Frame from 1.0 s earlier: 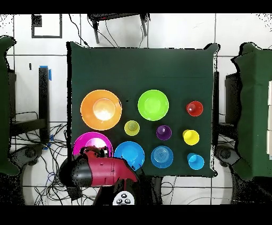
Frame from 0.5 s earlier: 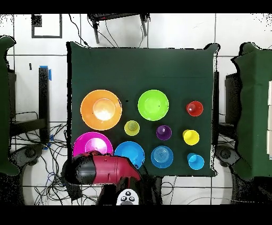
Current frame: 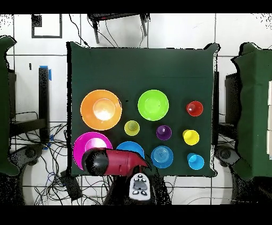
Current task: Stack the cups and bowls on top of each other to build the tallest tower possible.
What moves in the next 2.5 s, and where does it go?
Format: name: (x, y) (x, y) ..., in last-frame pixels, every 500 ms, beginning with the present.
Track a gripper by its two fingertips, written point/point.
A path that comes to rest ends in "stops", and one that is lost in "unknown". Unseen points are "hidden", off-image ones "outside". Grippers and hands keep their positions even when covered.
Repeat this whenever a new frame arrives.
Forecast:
magenta bowl: (93, 152) (95, 152) (105, 158) (110, 160) stops
gripper: (107, 154)/(115, 155) (115, 154)/(123, 155) (120, 156)/(127, 157) (120, 158)/(127, 159) stops

